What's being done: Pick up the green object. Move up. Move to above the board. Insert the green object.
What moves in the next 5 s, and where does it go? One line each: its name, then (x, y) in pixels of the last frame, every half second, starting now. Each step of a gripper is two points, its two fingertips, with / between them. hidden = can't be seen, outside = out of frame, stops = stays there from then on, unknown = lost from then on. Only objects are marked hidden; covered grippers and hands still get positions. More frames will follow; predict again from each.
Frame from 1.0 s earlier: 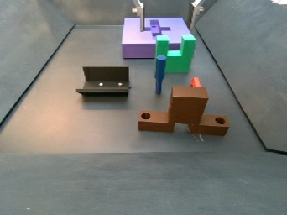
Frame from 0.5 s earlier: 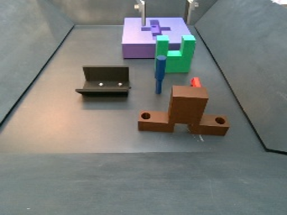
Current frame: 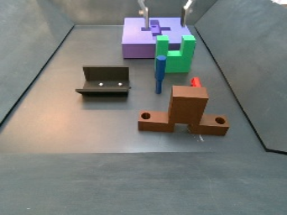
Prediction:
green U-shaped block: (175, 54) (175, 54) (175, 54) (175, 54) (174, 53) (174, 52) (174, 52) (175, 40) (178, 16) hidden hidden
gripper: (146, 27)/(180, 26) (145, 31)/(177, 30) (145, 39)/(175, 38) (145, 46)/(174, 44) (154, 47)/(167, 46) (153, 46)/(166, 45) (154, 45)/(167, 44) (153, 41)/(166, 41) outside outside outside

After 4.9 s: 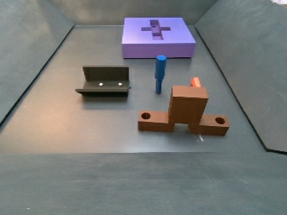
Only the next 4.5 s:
green U-shaped block: hidden hidden hidden (154, 2) (154, 7) (155, 10) (156, 13) (157, 14) (158, 15) (158, 16)
gripper: outside outside outside outside outside outside (139, 5)/(150, 5) (141, 5)/(152, 5) (141, 6)/(152, 6) (141, 9)/(152, 9)

